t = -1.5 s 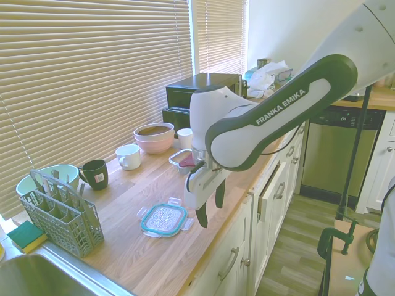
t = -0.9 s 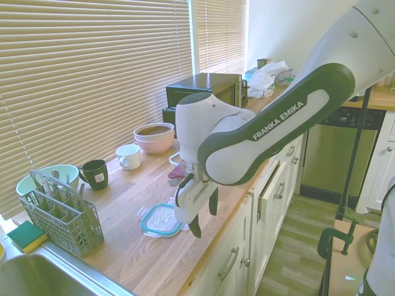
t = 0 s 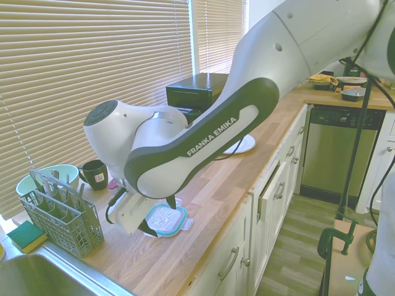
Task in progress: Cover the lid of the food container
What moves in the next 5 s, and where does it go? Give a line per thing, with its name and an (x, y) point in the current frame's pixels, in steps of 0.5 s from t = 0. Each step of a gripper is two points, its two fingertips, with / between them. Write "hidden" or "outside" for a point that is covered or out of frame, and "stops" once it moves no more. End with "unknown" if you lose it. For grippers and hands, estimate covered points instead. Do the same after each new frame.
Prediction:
clear lid with teal rim: (164, 220) (164, 220) (164, 220) (164, 220) (164, 220) (164, 219) (167, 217) (167, 215) (167, 214) (167, 212) (160, 204)
robot gripper: (157, 236)/(175, 208) (156, 239)/(172, 211) (154, 242)/(170, 214) (153, 245)/(167, 216) (152, 240)/(165, 213) (155, 238)/(164, 217) (158, 234)/(162, 224) (157, 229)/(160, 221) (155, 223)/(158, 218) (154, 217)/(156, 214) (153, 195)/(156, 192)

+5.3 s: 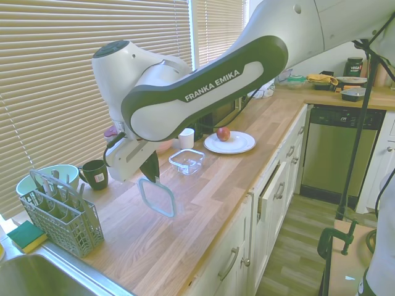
clear lid with teal rim: (157, 197) (160, 179) (167, 167) (172, 161) (173, 156) (175, 152) (174, 150) (176, 149) (179, 151) (183, 153) (186, 157)
robot gripper: (155, 183)/(158, 180) (158, 164)/(162, 161) (166, 152)/(169, 149) (171, 146)/(174, 143) (173, 142)/(176, 139) (174, 138)/(177, 136) (174, 135)/(177, 133) (176, 135)/(180, 132) (183, 136)/(186, 134) (191, 140)/(195, 138) (198, 147)/(202, 145)

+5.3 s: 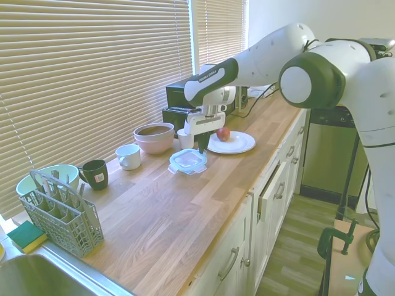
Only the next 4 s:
clear lid with teal rim: (188, 160) (190, 156) (191, 153) (189, 152) (187, 153) stops
robot gripper: (201, 154)/(205, 152) (202, 149)/(205, 146) (201, 143)/(204, 140) (199, 143)/(202, 141) (198, 145)/(201, 142) (196, 146)/(201, 142) (192, 148)/(203, 142) (194, 143)/(207, 137) (192, 136)/(205, 129)

